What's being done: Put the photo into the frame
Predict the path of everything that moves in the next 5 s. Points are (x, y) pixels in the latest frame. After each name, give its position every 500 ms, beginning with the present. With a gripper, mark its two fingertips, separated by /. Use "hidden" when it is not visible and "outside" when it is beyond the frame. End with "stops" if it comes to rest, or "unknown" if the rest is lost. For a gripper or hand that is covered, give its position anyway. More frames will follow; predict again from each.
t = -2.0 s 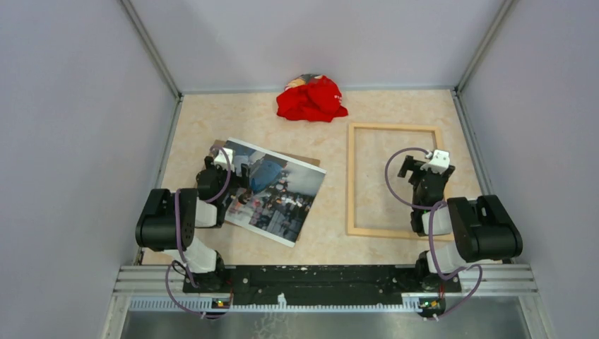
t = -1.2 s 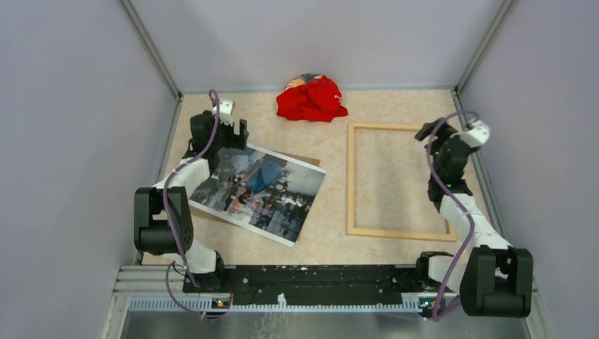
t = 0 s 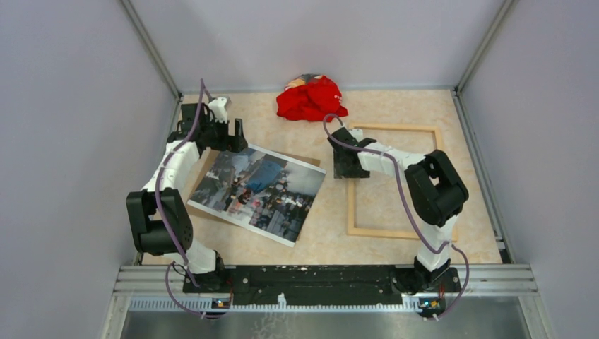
wooden picture frame: (398, 180) (395, 179) (368, 162) (333, 155) (333, 155) (347, 156) (375, 156) (385, 158) (395, 160) (384, 161) (372, 161)
robot's left gripper: (225, 141)/(246, 145) (227, 141)/(248, 145) (236, 140)/(257, 146) (244, 142)/(265, 147) (246, 142)/(266, 148) (250, 140)/(270, 146) (274, 131)/(293, 141) (273, 136)/(292, 145) stops
robot's right gripper: (343, 176)/(360, 176) (347, 177)/(351, 177) (326, 139)/(330, 140) (309, 125)/(311, 128) (324, 125)/(324, 129) (346, 126)/(348, 138) (367, 119)/(375, 133) (379, 140)/(393, 150) (398, 143)/(416, 152) (416, 146)/(423, 148) (408, 147)/(413, 149)

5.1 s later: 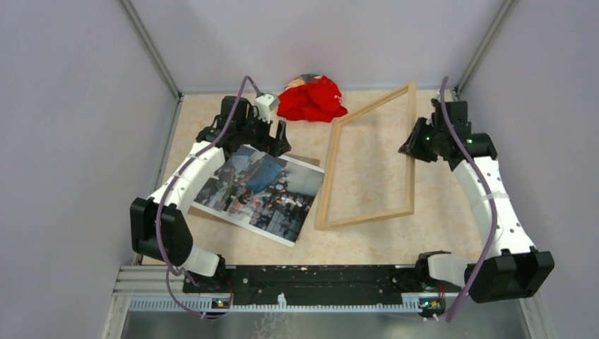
wooden picture frame: (369, 161) (349, 170) (354, 173) (354, 175) (354, 177) (353, 178) (354, 179) (371, 183) (385, 185) stops
printed photo: (259, 189) (236, 196) stops
brown backing board: (255, 187) (238, 193) stops
clear plastic sheet: (259, 189) (236, 196) stops
robot's left gripper: (271, 138)/(290, 148) (270, 138)/(289, 148) (269, 140)/(288, 150) (268, 141)/(287, 151) (255, 140)/(275, 149) (224, 147)/(246, 152) (223, 151)/(244, 156) (223, 152)/(244, 157) (224, 156)/(245, 161) (208, 149)/(231, 156) (170, 164)/(195, 166)
robot's right gripper: (402, 152)/(408, 153) (387, 171)/(393, 172) (399, 181)/(405, 181) (399, 184)/(410, 184) (343, 148)/(364, 149) (307, 160)/(322, 160) (306, 163)/(316, 163) (327, 173)/(331, 172) (336, 179)/(339, 178) (325, 164)/(351, 157) (299, 171)/(323, 169)

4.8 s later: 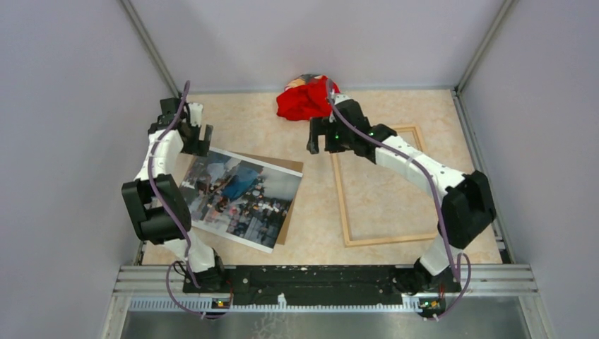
printed photo: (238, 196) (238, 196) (238, 196) (238, 196) (238, 196) (240, 190) (246, 182) (252, 184) (253, 184) (244, 185) (244, 185)
brown backing board: (239, 193) (239, 193) (239, 193) (239, 193) (239, 193) (242, 188) (248, 182) (256, 184) (257, 184) (247, 185) (247, 185)
clear plastic sheet: (238, 196) (238, 196) (238, 196) (238, 196) (238, 196) (240, 190) (246, 182) (252, 184) (253, 184) (244, 185) (244, 185)
robot's left gripper: (179, 150)/(205, 154) (155, 166)/(181, 167) (157, 175)/(183, 181) (169, 202)/(187, 220) (166, 206)/(180, 228) (163, 200)/(178, 220) (167, 168)/(184, 186) (179, 151)/(197, 167) (174, 163)/(194, 176) (172, 177)/(194, 188) (178, 171)/(200, 181)
robot's right gripper: (308, 147)/(333, 145) (289, 187)/(312, 187) (286, 182)/(309, 182) (284, 162)/(306, 160) (280, 152)/(301, 150) (280, 156)/(300, 153) (292, 175)/(311, 175) (286, 190)/(304, 192) (294, 186)/(310, 190) (282, 194)/(296, 198) (287, 181)/(302, 188)

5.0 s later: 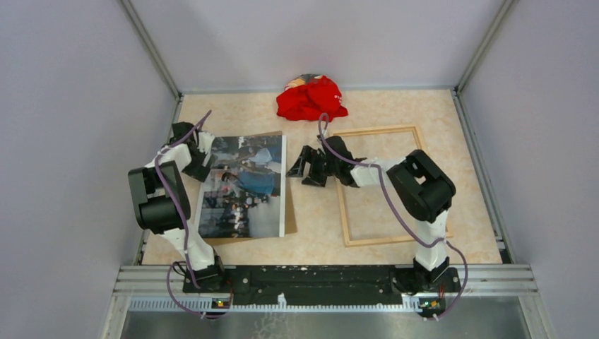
printed photo: (244, 185) (248, 185) (249, 185) (249, 185) (251, 186) (253, 186) stops
brown backing board: (247, 185) (250, 186) (251, 186) (251, 186) (254, 186) (256, 186) stops
clear plastic sheet: (244, 185) (248, 185) (249, 185) (249, 185) (251, 186) (253, 186) (253, 186) (253, 186) (253, 186) (255, 185) (270, 159)
robot's left gripper: (179, 170)/(201, 180) (186, 167)/(208, 177) (186, 167)/(208, 177) (186, 167)/(208, 177) (189, 167)/(211, 176) (192, 166)/(213, 175) (191, 166)/(213, 176) (191, 166)/(213, 176) (191, 166)/(213, 176) (193, 167)/(215, 176) (179, 136)/(204, 144)
robot's right gripper: (287, 176)/(302, 183) (282, 168)/(296, 175) (283, 172)/(297, 178) (288, 172)/(305, 177) (282, 170)/(298, 174) (282, 172)/(299, 174) (280, 177)/(299, 177) (270, 164)/(286, 166) (277, 171)/(286, 173) (276, 170)/(278, 171) (293, 139)/(293, 139)

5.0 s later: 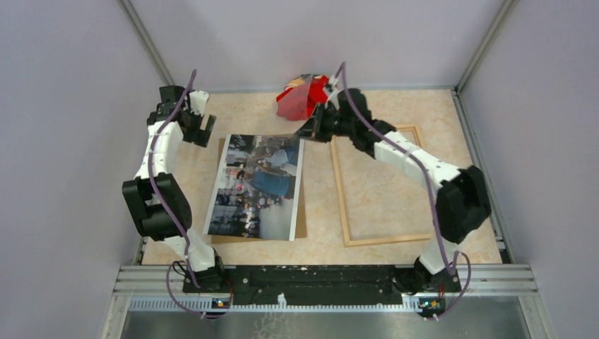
wooden picture frame: (387, 184) (387, 184) (387, 184) (387, 184) (385, 184) (372, 184) (359, 185) (349, 185) stops
printed photo: (256, 186) (256, 186) (256, 186) (256, 186) (256, 186) (256, 186) (256, 186) (248, 186) stops
clear plastic sheet: (271, 157) (381, 165) (411, 169) (411, 169) (408, 169) (385, 169) (373, 168) (369, 168) (363, 168) (355, 166) (338, 166)
robot's left gripper: (181, 135)/(205, 143) (283, 138)/(301, 151) (327, 168)/(344, 178) (328, 172)/(343, 181) (329, 171)/(340, 179) (315, 170)/(325, 179) (304, 168)/(313, 180) (293, 168)/(300, 180) (297, 166)/(307, 180) (271, 154)/(285, 162) (272, 164)/(283, 170)
robot's right gripper: (296, 134)/(296, 134) (403, 132)/(403, 132) (424, 153)/(424, 153) (424, 153)/(424, 153) (422, 152)/(422, 152) (407, 155)/(407, 155) (400, 152)/(400, 152) (392, 156)/(393, 156) (392, 156)/(392, 156) (380, 148)/(380, 148) (364, 134)/(364, 134)

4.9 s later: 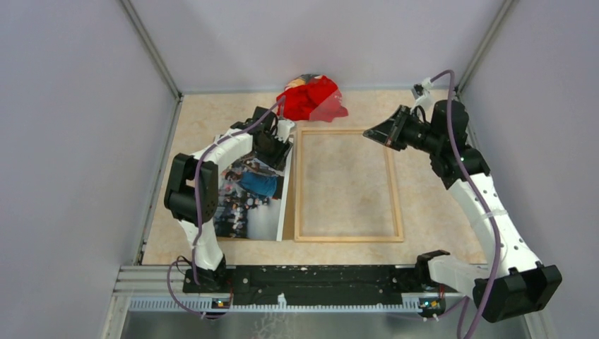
clear plastic sheet: (337, 163) (344, 182) (345, 181) (344, 177) (342, 175) (340, 173) (339, 172) (340, 173) (341, 175) stops
robot's left gripper: (273, 163)/(283, 170) (271, 166)/(282, 173) (272, 166)/(282, 172) (276, 170)/(286, 176) (282, 174)/(291, 179) (286, 178)/(291, 181) (288, 179)/(291, 181) (289, 180)/(291, 181) stops
robot's right gripper: (365, 132)/(365, 132) (366, 167)/(366, 167) (369, 166)/(369, 166) (364, 157)/(364, 157) (358, 154)/(358, 154) (355, 148)/(355, 148) (351, 148)/(351, 148) (352, 150)/(352, 150) (353, 153)/(353, 153) (359, 158)/(359, 158) (363, 162)/(363, 162)

